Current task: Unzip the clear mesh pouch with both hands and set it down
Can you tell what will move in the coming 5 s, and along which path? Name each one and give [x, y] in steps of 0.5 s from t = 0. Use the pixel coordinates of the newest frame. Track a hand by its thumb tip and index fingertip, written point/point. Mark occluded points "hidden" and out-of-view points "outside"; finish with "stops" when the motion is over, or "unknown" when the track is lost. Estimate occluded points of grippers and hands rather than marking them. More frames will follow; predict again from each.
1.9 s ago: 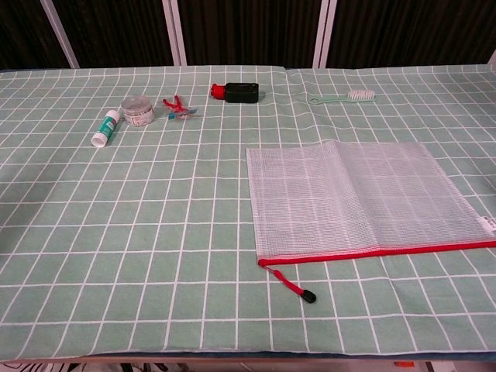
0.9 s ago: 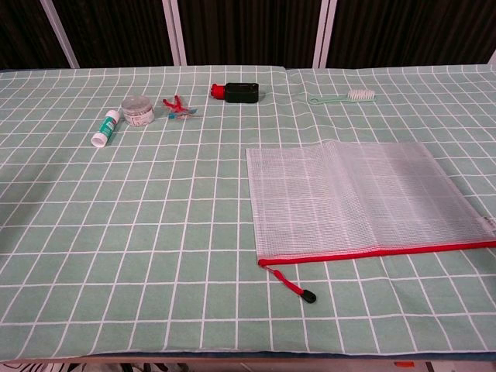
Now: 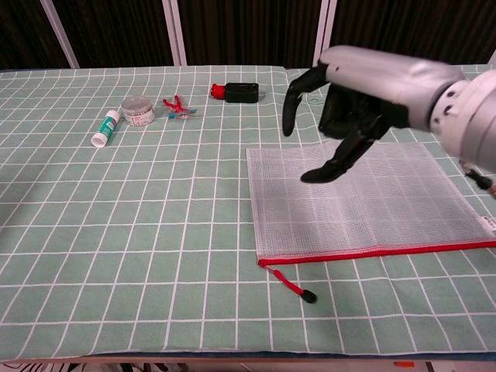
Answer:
clear mesh pouch with red zipper: [359, 200] [359, 200] [359, 200] [359, 200] [359, 200] [359, 200] [359, 200] [359, 200] [359, 200] [361, 199] [369, 192]
right robot hand: [302, 178]/[287, 134] [265, 253]/[257, 212] [261, 281]/[255, 239] [274, 287]/[274, 251] [279, 292]/[279, 258] [284, 285]/[287, 261] [288, 280]/[291, 262] [293, 279]/[296, 268] [298, 276]/[301, 270] [300, 259]/[302, 253] [299, 181]/[301, 175]

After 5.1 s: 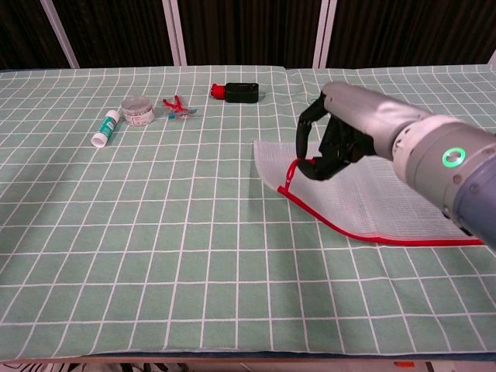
clear mesh pouch with red zipper: [371, 191] [380, 175] [370, 172] [371, 172] [371, 173] [371, 173] [371, 173] [370, 169] [350, 140] [334, 109] [318, 84]
left robot hand: outside outside [149, 71]/[165, 26] [228, 95]/[247, 72] [256, 108]/[270, 90] [277, 109]/[289, 96] [284, 107]/[288, 96] [284, 96]/[287, 88] [294, 59]/[298, 48] [304, 21]/[307, 14] [302, 0]/[306, 0]
right robot hand: [298, 163]/[301, 157] [277, 88]/[280, 82] [276, 71]/[278, 64] [286, 64]/[288, 57] [294, 64]/[298, 57] [300, 63]/[304, 57] [305, 63]/[308, 56] [316, 67]/[320, 60] [344, 77]/[347, 70] [359, 80]/[364, 73] [389, 77]/[395, 70]

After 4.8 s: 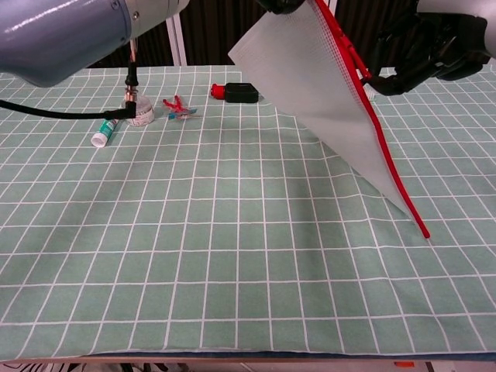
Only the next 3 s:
clear mesh pouch with red zipper: [324, 91] [310, 73] [283, 64] [291, 81] [298, 160] [304, 223] [304, 223]
right robot hand: [369, 81]/[374, 74] [419, 71]/[425, 63] [474, 56]/[481, 48] [494, 53]/[494, 46] outside outside outside

